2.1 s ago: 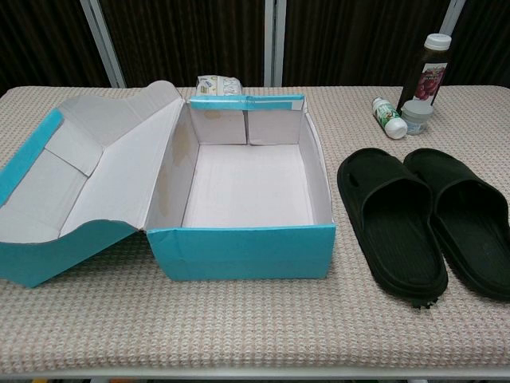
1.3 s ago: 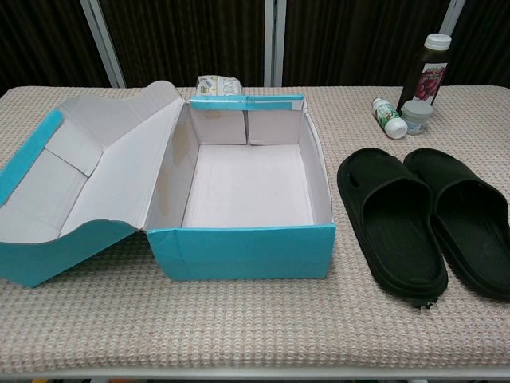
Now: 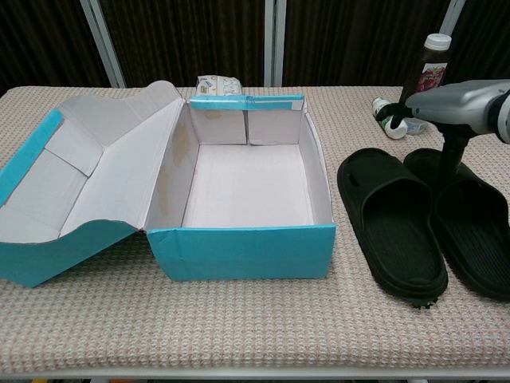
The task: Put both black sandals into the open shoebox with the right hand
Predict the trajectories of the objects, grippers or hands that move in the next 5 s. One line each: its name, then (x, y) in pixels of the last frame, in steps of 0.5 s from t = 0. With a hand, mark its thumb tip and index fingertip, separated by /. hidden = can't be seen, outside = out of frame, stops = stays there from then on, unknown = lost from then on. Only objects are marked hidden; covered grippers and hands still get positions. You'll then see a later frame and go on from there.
black sandal: (393, 224) (393, 224) (393, 224) (393, 225) (394, 214) (403, 184) (407, 124) (374, 65) (292, 79) (239, 96) (214, 121)
five-fingered robot hand: (441, 185)/(393, 128) (405, 186)/(363, 132) (394, 189)/(357, 148) (390, 191)/(361, 157) (397, 178)/(372, 146) (414, 146)/(390, 113) (421, 79)/(399, 53) (391, 14)/(371, 0) (311, 37)/(296, 5) (261, 64)/(248, 30) (238, 91)/(226, 59)

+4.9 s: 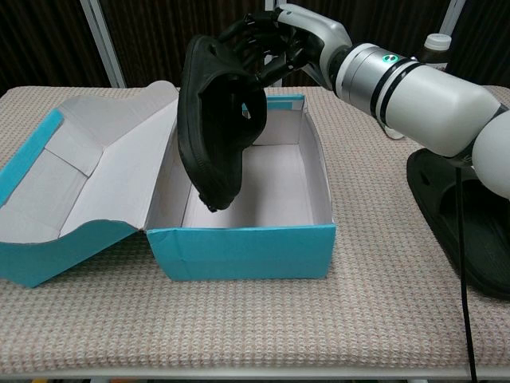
black sandal: (217, 118) (202, 134) (196, 142) (190, 145) (188, 147) (192, 155) (200, 169) (204, 180) (204, 187) stops
turquoise shoebox with hinged lid: (175, 186) (175, 186) (175, 186) (175, 187) (175, 186) (175, 187) (176, 190) (175, 193) (172, 200) stops
five-fingered robot hand: (241, 88)/(229, 56) (224, 102)/(214, 71) (217, 112)/(207, 80) (210, 119)/(201, 86) (208, 123)/(198, 91) (213, 136)/(201, 105) (220, 148)/(205, 116) (222, 160)/(205, 126) (221, 172)/(202, 130) (214, 159)/(200, 104) (216, 124)/(197, 58)

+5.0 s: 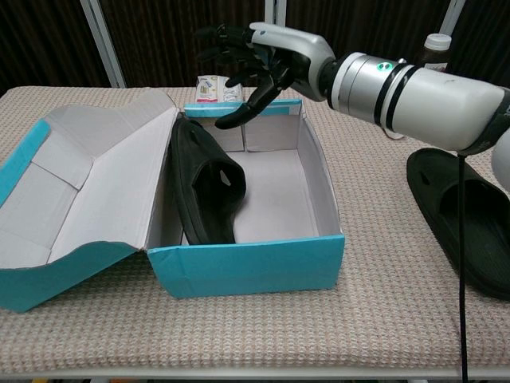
black sandal: (469, 222) (469, 222) (469, 222) (469, 222) (469, 222) (469, 222) (470, 223) (470, 220) (463, 188) (405, 135) (329, 114)
five-fingered robot hand: (216, 124)/(197, 58) (308, 72)/(298, 10) (435, 84)/(420, 13) (502, 139)/(473, 78) (499, 183)/(461, 133) (485, 193)/(443, 145) (477, 199)/(438, 157) (469, 185)/(439, 151) (471, 147)/(437, 110) (422, 83)/(393, 54) (347, 59)/(328, 35)

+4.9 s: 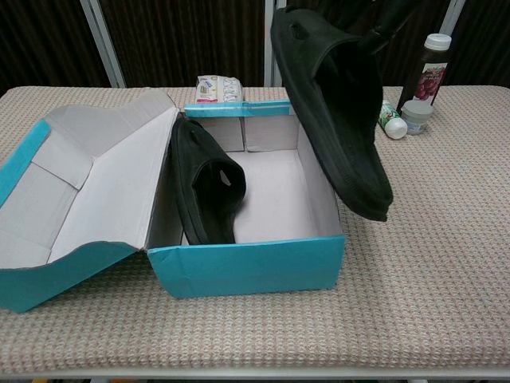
black sandal: (335, 109) (302, 135) (288, 146) (286, 159) (288, 164) (287, 175) (284, 181) (285, 183) (290, 193) stops
five-fingered robot hand: (355, 52)/(335, 28) (314, 87)/(301, 65) (298, 105)/(286, 82) (303, 125)/(288, 101) (311, 137)/(295, 112) (305, 156)/(290, 127) (296, 160)/(263, 108) (283, 139)/(258, 72) (277, 150)/(246, 83) (277, 165)/(246, 100) (282, 167)/(251, 101)

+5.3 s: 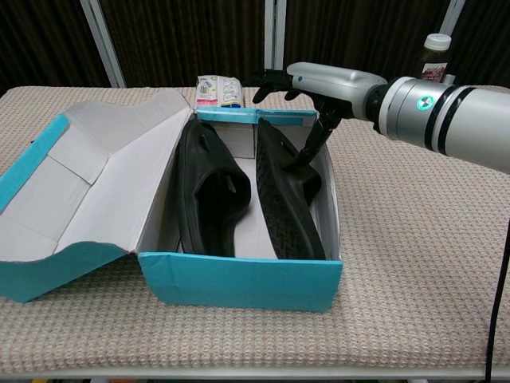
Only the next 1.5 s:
black sandal: (212, 191) (202, 180) stops
black sandal: (289, 194) (280, 178) stops
turquoise shoebox with hinged lid: (177, 203) (170, 194) stops
five-fingered robot hand: (284, 168)/(254, 101) (277, 159)/(243, 89) (325, 96)/(298, 16) outside

